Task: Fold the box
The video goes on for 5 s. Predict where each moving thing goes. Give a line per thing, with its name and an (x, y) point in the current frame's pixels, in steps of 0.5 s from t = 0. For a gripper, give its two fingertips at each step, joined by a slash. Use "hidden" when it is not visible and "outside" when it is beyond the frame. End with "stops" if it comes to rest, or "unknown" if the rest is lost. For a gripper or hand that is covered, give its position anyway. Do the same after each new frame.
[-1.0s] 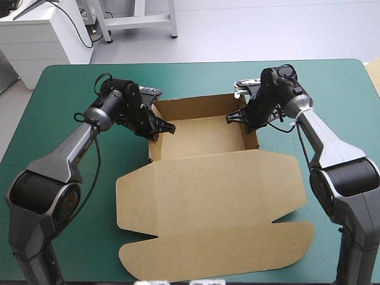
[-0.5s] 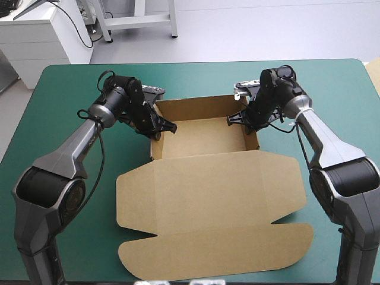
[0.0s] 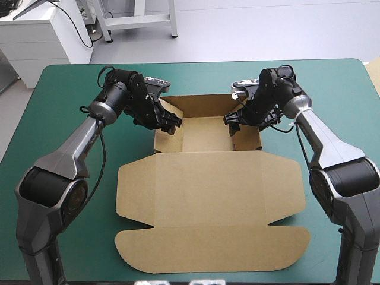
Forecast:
brown cardboard box: (210, 190) (210, 190) (210, 190) (210, 190) (210, 190) (211, 190) (229, 188) (269, 183) (315, 175) (353, 168) (353, 167)
left gripper: (172, 134)/(140, 124) (158, 118)/(126, 107) (126, 113)/(76, 98) (93, 108)/(25, 90) (80, 180)/(27, 163) (75, 206)/(23, 190) (72, 208)/(18, 192) stops
right gripper: (232, 135)/(264, 128) (240, 121)/(274, 114) (242, 117)/(278, 110) (245, 113)/(281, 106) (240, 123)/(274, 116) (244, 133)/(260, 129) (255, 130)/(260, 128) outside outside outside outside

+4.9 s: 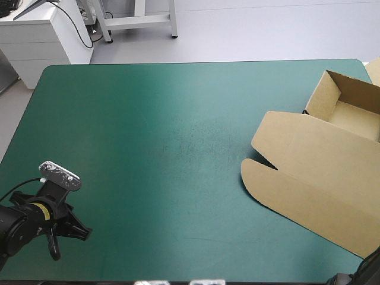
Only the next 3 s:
left gripper: (72, 208)/(18, 193) (73, 208)/(19, 193) (76, 209)/(22, 194) (84, 204)/(28, 192) (87, 204)/(27, 195) (85, 212)/(22, 208) (86, 225)/(25, 222)
right gripper: outside outside (323, 95)/(358, 89) (305, 115)/(343, 108) (307, 157)/(358, 149) (309, 191)/(371, 186) (310, 215)/(374, 217)

